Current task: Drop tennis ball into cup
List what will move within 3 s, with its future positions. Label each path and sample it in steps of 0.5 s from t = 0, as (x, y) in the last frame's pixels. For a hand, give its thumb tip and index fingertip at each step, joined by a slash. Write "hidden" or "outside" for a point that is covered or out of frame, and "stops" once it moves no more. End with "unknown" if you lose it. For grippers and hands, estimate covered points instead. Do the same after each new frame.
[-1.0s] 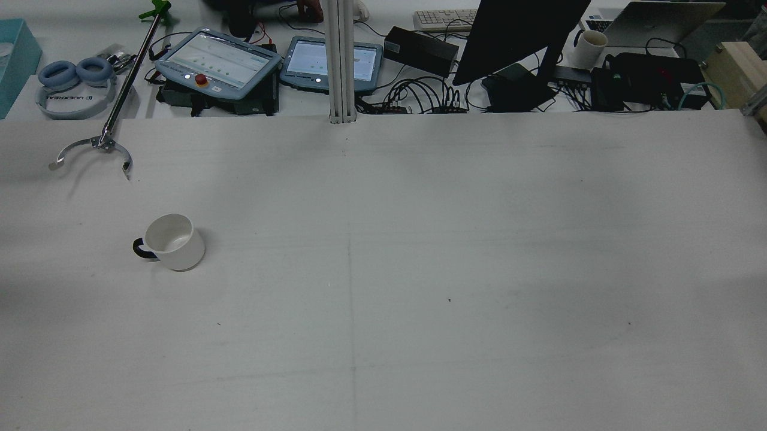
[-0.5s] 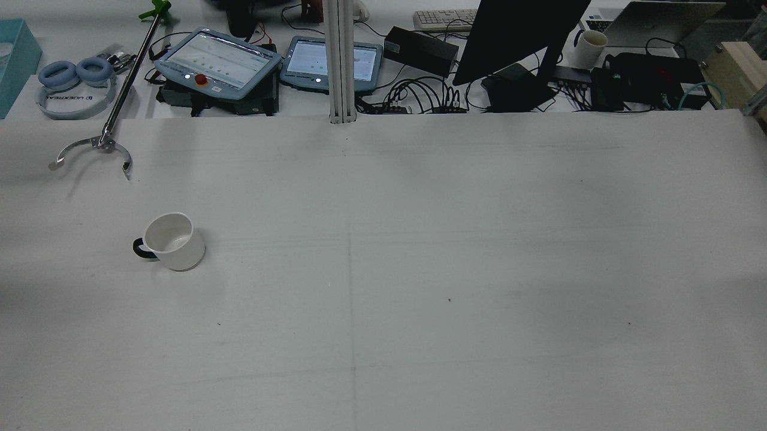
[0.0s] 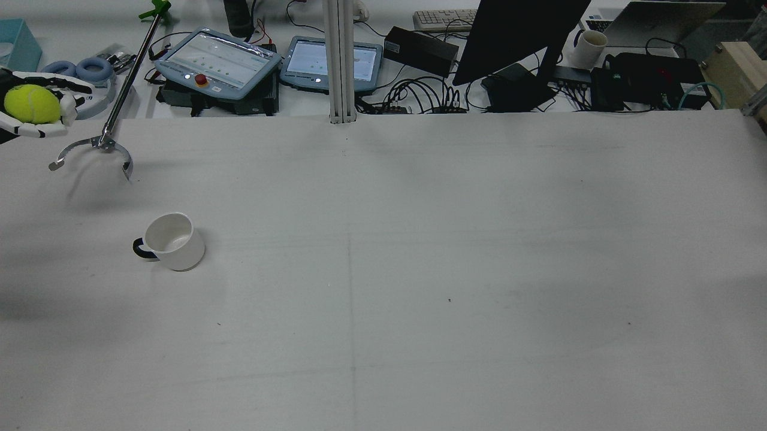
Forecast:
yellow tennis ball: (32, 104) (53, 118) (102, 156) (145, 192) (156, 212) (167, 231) (173, 242)
five-fingered robot hand: (66, 131)/(71, 110) (93, 143)/(88, 128) (132, 180)/(134, 168) (160, 207)/(167, 195) (103, 156)/(112, 136) (45, 104)/(57, 76) (16, 78)/(29, 46)

